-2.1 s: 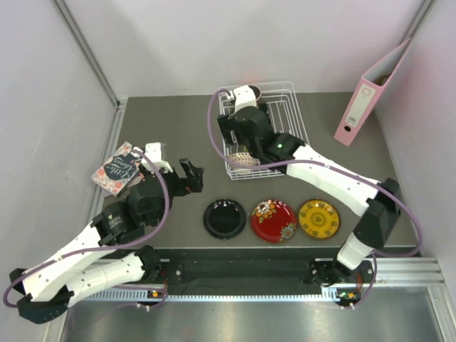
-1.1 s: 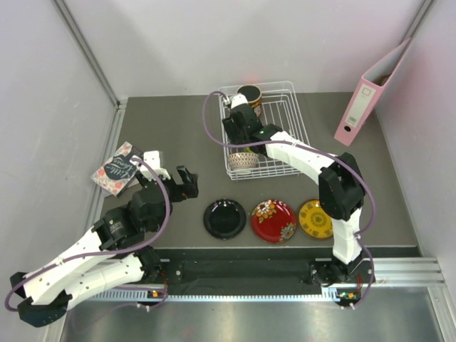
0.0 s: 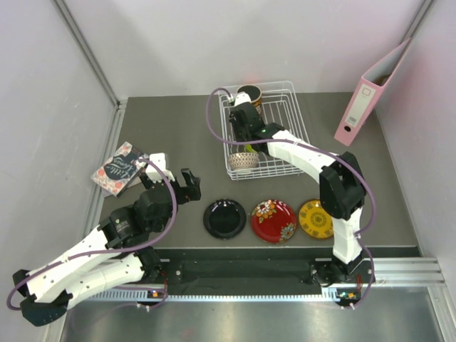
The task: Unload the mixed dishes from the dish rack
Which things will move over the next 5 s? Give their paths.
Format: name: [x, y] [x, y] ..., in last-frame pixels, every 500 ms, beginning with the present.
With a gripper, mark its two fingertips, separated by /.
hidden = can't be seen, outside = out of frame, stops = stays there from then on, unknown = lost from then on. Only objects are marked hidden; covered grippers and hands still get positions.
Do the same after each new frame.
lime green plate: [247, 137] [257, 112] [237, 157] [243, 193] [246, 202] [245, 202] [244, 202] [219, 182] [193, 178] [185, 197] [186, 205]
robot's left gripper: [171, 180]/[198, 178] [173, 180]/[199, 178] [175, 167]/[203, 165] [168, 147]/[195, 143] [210, 171]/[228, 176] [223, 187]/[234, 192] [231, 191]/[231, 191] [207, 174]/[207, 174] [178, 182]/[178, 182] [169, 200]/[169, 200] [170, 213]/[173, 209]
robot's right gripper: [240, 134]/[241, 133] [249, 109]/[249, 109] [227, 181]/[227, 181] [240, 216]/[240, 215] [244, 223]/[244, 223] [243, 223]/[243, 223] [242, 227]/[243, 220] [242, 216]/[260, 194] [289, 150]/[324, 143] [272, 158]/[305, 149] [270, 161]/[302, 152]

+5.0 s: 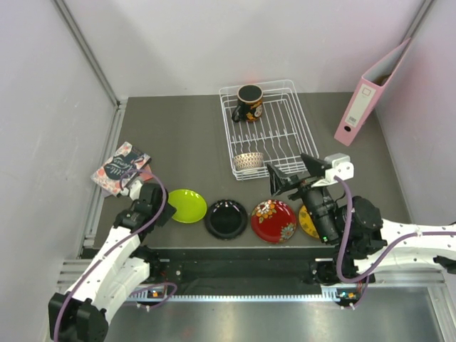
robot's left gripper: [170, 214]/[174, 209] [164, 224]/[181, 206] [161, 193]/[178, 176] [188, 177]/[210, 167] [211, 136]/[234, 132] [205, 151]/[228, 146] [212, 147]/[233, 146] [244, 149]/[255, 157] [246, 157]/[253, 165] [250, 160]/[253, 165] [251, 160]/[253, 164]
robot's right gripper: [270, 161]/[302, 153] [263, 165]/[294, 155] [258, 149]/[291, 143] [252, 127]/[278, 127] [249, 117]/[275, 118] [248, 144]/[269, 141] [254, 154]/[275, 149] [270, 129]/[293, 124] [270, 137]/[293, 132] [267, 141]/[290, 136] [267, 142]/[289, 137]

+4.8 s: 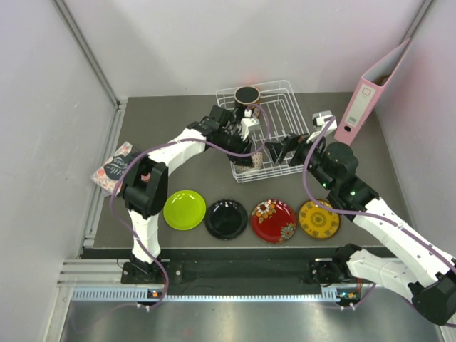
small patterned bowl: [249, 162] [249, 163] [249, 164] [248, 164] [247, 165] [247, 159] [244, 140] [242, 122] [243, 130] [243, 141] [247, 149]
robot's left gripper: [250, 161]/[253, 166] [249, 158]/[252, 162] [246, 153]/[250, 158] [252, 158]/[252, 158] [253, 159]/[253, 159] [252, 152]/[252, 152] [253, 138]/[253, 138] [249, 120]/[249, 120] [249, 162]/[249, 162] [250, 158]/[250, 158] [253, 167]/[253, 167]
robot's right gripper: [267, 142]/[289, 137] [267, 142]/[290, 137] [267, 143]/[290, 139] [267, 143]/[290, 139] [267, 146]/[289, 141] [267, 146]/[290, 142] [269, 146]/[291, 141] [276, 132]/[300, 133] [284, 113]/[309, 119] [277, 124]/[300, 128] [267, 132]/[289, 132]

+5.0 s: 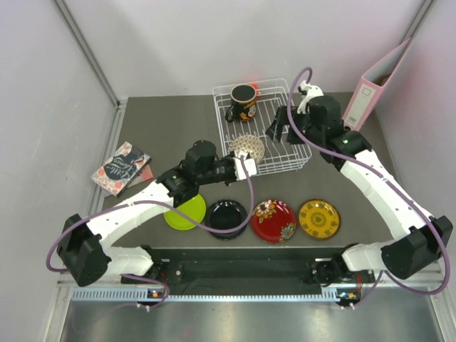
small patterned bowl: [247, 149] [249, 152] [251, 154] [252, 154] [236, 155] [214, 166] [195, 172] [190, 172] [192, 176] stops
robot's left gripper: [253, 167]/[253, 167] [256, 170]/[256, 170] [257, 172]/[257, 172] [253, 159]/[256, 173] [207, 114]/[233, 130] [142, 144]/[162, 127] [140, 153]/[157, 134] [141, 155]/[159, 135] [143, 156]/[161, 137] [146, 154]/[165, 137] [199, 110]/[220, 106]
robot's right gripper: [266, 132]/[289, 132] [256, 146]/[273, 142] [261, 148]/[267, 146] [264, 148]/[264, 148] [259, 135]/[260, 135] [222, 166]/[222, 166] [204, 161]/[204, 161] [196, 163]/[196, 163] [194, 170]/[203, 165] [186, 141]/[205, 132] [239, 110]/[265, 104]

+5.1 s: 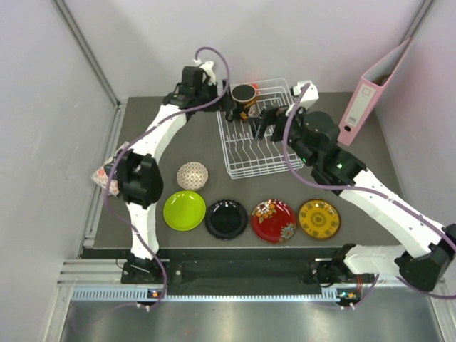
black floral mug with red interior: [242, 103] [242, 103] [242, 103] [243, 103] [248, 107] [250, 109] [249, 108] [251, 106] [247, 98] [254, 84] [262, 95]
robot's left gripper: [214, 106]/[233, 105] [226, 116]/[241, 126] [228, 105]/[241, 117] [229, 109]/[239, 119] [233, 111]/[235, 113] [235, 114]/[237, 116] [234, 111]/[237, 112] [234, 108]/[237, 109] [232, 104]/[235, 104] [242, 93]/[243, 90] [249, 117]/[249, 114]
robot's right gripper: [249, 117]/[275, 112] [265, 127]/[292, 122] [263, 141]/[289, 136] [265, 143]/[291, 138] [265, 144]/[291, 140] [264, 144]/[290, 140] [271, 138]/[298, 136] [280, 133]/[306, 133] [276, 135]/[302, 136] [284, 130]/[310, 132] [280, 119]/[300, 122]

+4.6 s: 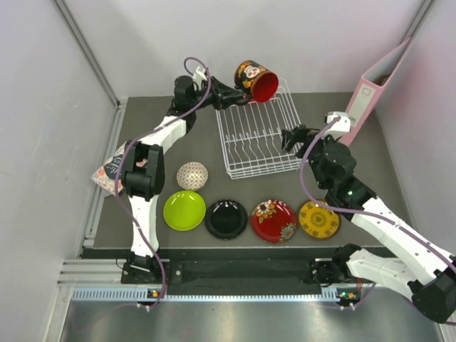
black floral mug with red interior: [256, 82] [263, 98] [267, 98] [272, 102] [274, 113] [308, 91] [329, 121] [350, 145] [337, 160] stops
robot's left gripper: [243, 95]/[243, 92] [250, 116]/[250, 113] [255, 110]/[255, 108] [258, 115]/[257, 113] [256, 115]/[255, 103] [231, 109]/[236, 93] [225, 136]/[233, 118] [220, 148]/[230, 130] [223, 154]/[233, 137] [222, 159]/[233, 142] [222, 160]/[234, 143]
robot's right gripper: [285, 129]/[311, 131] [277, 120]/[296, 124] [270, 112]/[286, 115] [278, 113]/[279, 113] [282, 119]/[284, 119] [322, 97]/[325, 97] [347, 129]/[349, 130] [365, 157]/[367, 158] [349, 169]/[351, 171] [343, 165]/[350, 171] [345, 149]/[354, 158]

